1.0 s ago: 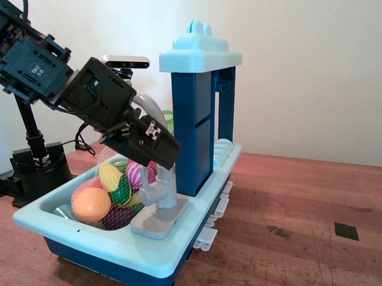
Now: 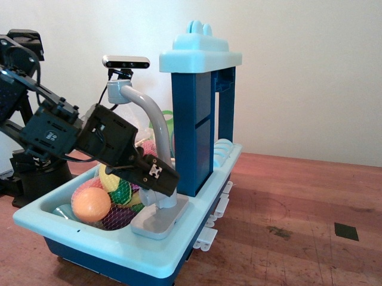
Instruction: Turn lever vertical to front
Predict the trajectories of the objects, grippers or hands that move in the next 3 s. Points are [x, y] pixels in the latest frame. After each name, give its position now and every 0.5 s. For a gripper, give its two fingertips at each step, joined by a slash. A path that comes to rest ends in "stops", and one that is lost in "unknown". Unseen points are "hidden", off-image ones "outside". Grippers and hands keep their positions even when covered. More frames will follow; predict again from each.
black robot gripper: [175, 187]/[170, 181] [169, 179]/[165, 174] [164, 180]/[161, 175] [111, 164]/[109, 159] [67, 142]/[66, 138] [66, 144]/[65, 141] [65, 146]/[64, 142]

